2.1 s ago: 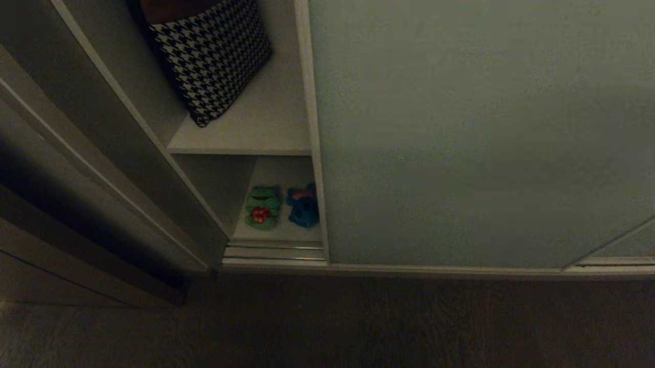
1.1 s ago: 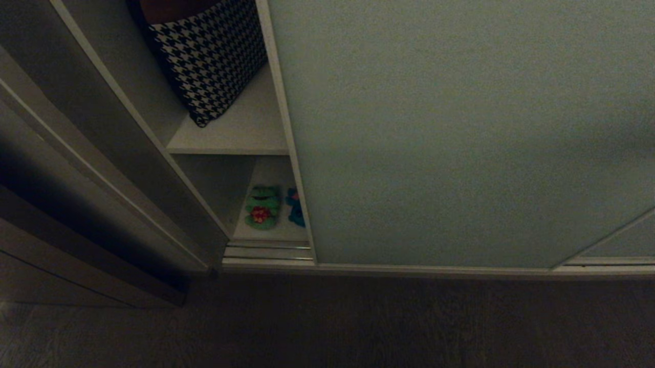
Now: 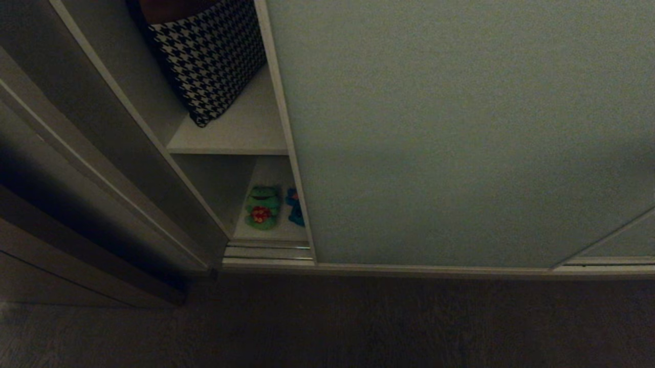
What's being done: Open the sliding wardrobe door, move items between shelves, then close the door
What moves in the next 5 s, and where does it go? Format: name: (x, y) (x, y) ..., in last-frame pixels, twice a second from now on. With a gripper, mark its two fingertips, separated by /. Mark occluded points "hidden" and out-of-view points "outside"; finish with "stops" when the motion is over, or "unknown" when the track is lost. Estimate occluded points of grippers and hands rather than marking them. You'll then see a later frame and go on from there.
frosted glass sliding wardrobe door: (464, 128) (464, 128) (464, 128) (464, 128) (464, 128) (464, 128) (464, 128) (461, 127) (448, 126) (422, 122) (393, 118)

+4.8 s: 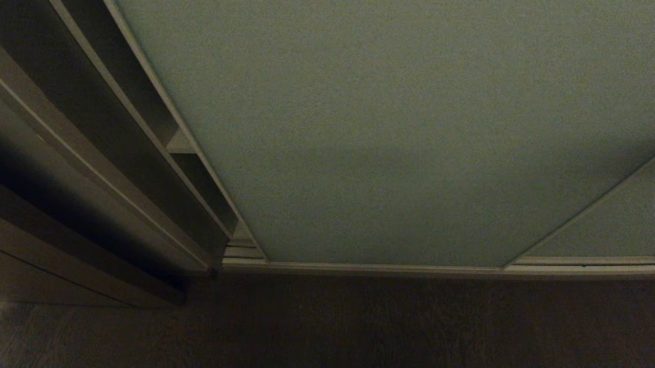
frosted glass sliding wardrobe door: (403, 120) (377, 117) (353, 114) (340, 114) stops

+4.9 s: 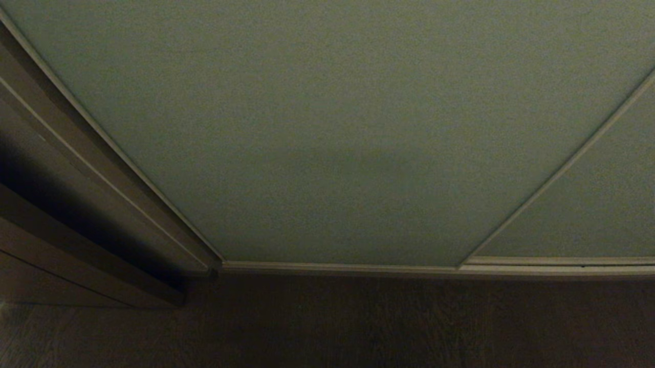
frosted glass sliding wardrobe door: (339, 113) (339, 113) (339, 113) (339, 113) (339, 113) (339, 113) (339, 113) (341, 113) (357, 115) (383, 117) (412, 121)

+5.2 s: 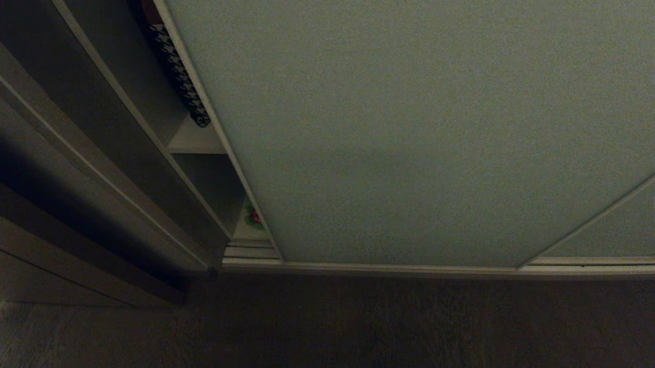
frosted glass sliding wardrobe door: (424, 123) (443, 126) (456, 127) (466, 128) (472, 129) (491, 133) (517, 137) (541, 142) (563, 148) (579, 156) (591, 172)
robot's left gripper: outside outside outside outside outside outside outside (70, 91)/(71, 91) (15, 348)/(16, 348) outside outside

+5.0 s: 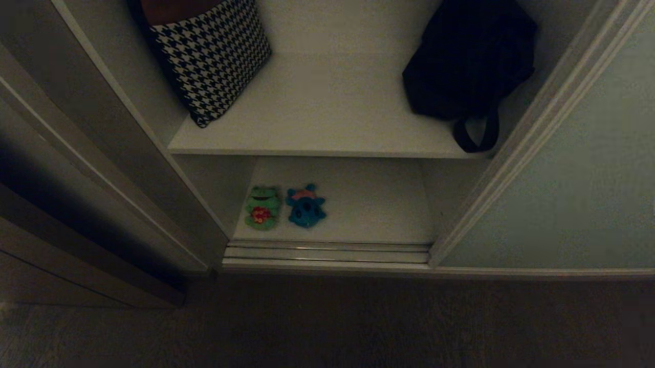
frosted glass sliding wardrobe door: (591, 172) (594, 181) (595, 187) (595, 195) (595, 200) (596, 202) (597, 200) (598, 198) (598, 198) (599, 223) (599, 225)
green frog plush toy: (262, 208) (262, 207) (260, 201) (255, 184) (248, 165) (241, 150) (237, 141) (233, 134) (233, 134) (231, 152) (231, 153)

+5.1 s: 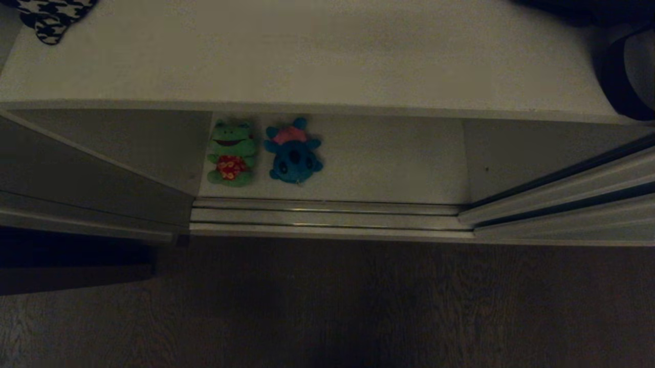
green frog plush toy: (231, 153) (231, 153) (231, 153) (231, 153) (231, 153) (231, 153) (231, 153) (231, 148) (232, 140) (233, 136) (236, 132)
robot's left gripper: outside outside (132, 340)/(133, 340) (183, 290)/(183, 290) (200, 238)/(211, 238) (198, 216)/(229, 215) (197, 182)/(234, 180) (206, 165)/(243, 163) (213, 172)/(249, 171) (218, 165)/(237, 163) (230, 166)/(230, 166)

